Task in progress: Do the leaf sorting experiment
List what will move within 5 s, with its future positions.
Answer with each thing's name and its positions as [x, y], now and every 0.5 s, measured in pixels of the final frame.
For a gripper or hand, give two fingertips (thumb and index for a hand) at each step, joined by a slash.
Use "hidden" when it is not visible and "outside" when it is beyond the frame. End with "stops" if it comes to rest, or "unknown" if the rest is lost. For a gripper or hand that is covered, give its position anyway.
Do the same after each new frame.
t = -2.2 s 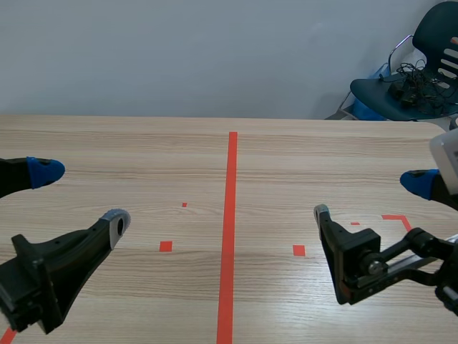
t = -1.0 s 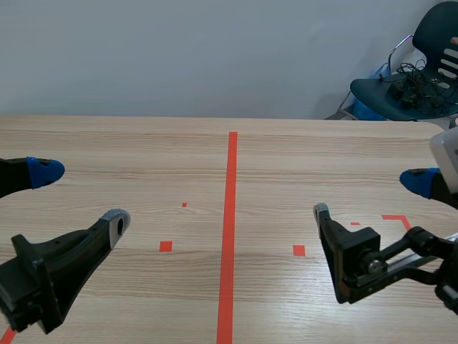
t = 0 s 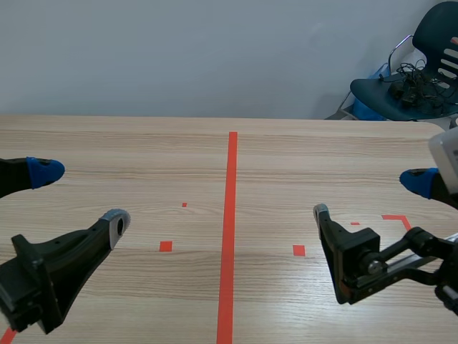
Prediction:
large white leaf-print card: hidden hidden [230, 219] [230, 219] [230, 219] [230, 218] [139, 208] [47, 198] [9, 198] [7, 207] [6, 215]
human hand: outside outside [179, 216]/[190, 209] outside outside outside outside outside outside outside [208, 222]/[255, 223]
robot's left gripper: [66, 173]/[123, 211] [66, 173]/[123, 211] [66, 175]/[123, 214] [101, 211]/[150, 249] [186, 226]/[228, 259] [232, 215]/[237, 218] [185, 154]/[187, 155] [16, 163]/[18, 163] outside/[5, 199] outside [46, 75]/[101, 101]
robot's right gripper: [320, 211]/[398, 180] [320, 211]/[398, 181] [320, 214]/[397, 184] [321, 224]/[398, 189] stops

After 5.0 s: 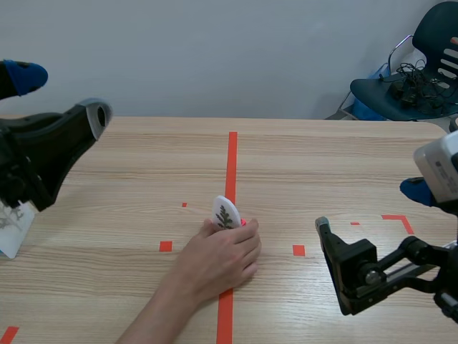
small leaf card with pink brick: [228, 219] [228, 219] [228, 219] [228, 219] [226, 219] [226, 219] [226, 219] [226, 219] [216, 207] [204, 193] [192, 179]
robot's left gripper: [46, 75]/[101, 101] [139, 194]/[186, 230] [191, 194]/[232, 227] [209, 183]/[251, 215] [205, 193]/[237, 216] [203, 200]/[241, 230] [192, 212]/[230, 233] [205, 208]/[248, 221] [193, 213]/[222, 217] [211, 209]/[220, 210] [204, 186]/[205, 186]

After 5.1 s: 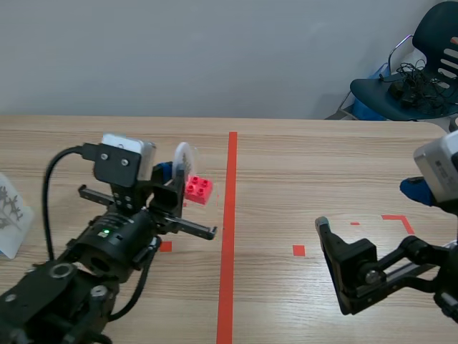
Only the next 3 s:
small leaf card with pink brick: [190, 176] [61, 214] [37, 242] [38, 247] stops
robot's left gripper: [180, 169]/[181, 169] [33, 212]/[34, 212] [16, 232]/[38, 230] outside/[16, 100] [96, 160]/[165, 192] [85, 199]/[146, 229] [85, 198]/[147, 228]

